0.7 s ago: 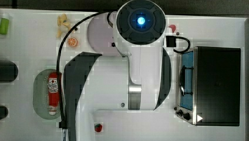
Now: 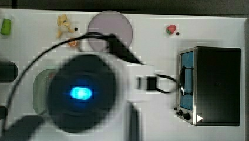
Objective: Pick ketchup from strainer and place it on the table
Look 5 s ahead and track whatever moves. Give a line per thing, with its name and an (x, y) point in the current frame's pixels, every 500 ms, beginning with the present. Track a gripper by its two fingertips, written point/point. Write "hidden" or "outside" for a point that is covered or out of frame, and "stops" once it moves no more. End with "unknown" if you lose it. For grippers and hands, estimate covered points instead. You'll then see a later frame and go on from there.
red ketchup bottle: (55, 92) (55, 92) (55, 92) (55, 92) (55, 92) (55, 92) (55, 92) (52, 91) (46, 88) (49, 73) (94, 53)
gripper: (125, 89)/(104, 67) (76, 92)/(54, 80) (53, 97)/(31, 90) (45, 101)/(24, 99) (58, 100)/(40, 100) (62, 96)/(44, 95) (61, 90)/(50, 89) (61, 92)/(50, 91) (47, 90)/(34, 86) (49, 73)/(34, 68) (114, 52)/(101, 48)

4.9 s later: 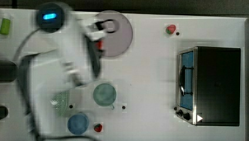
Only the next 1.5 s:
gripper: (97, 55)/(83, 51) (154, 57)/(141, 51) (152, 70)/(141, 65) (138, 75)/(126, 71)

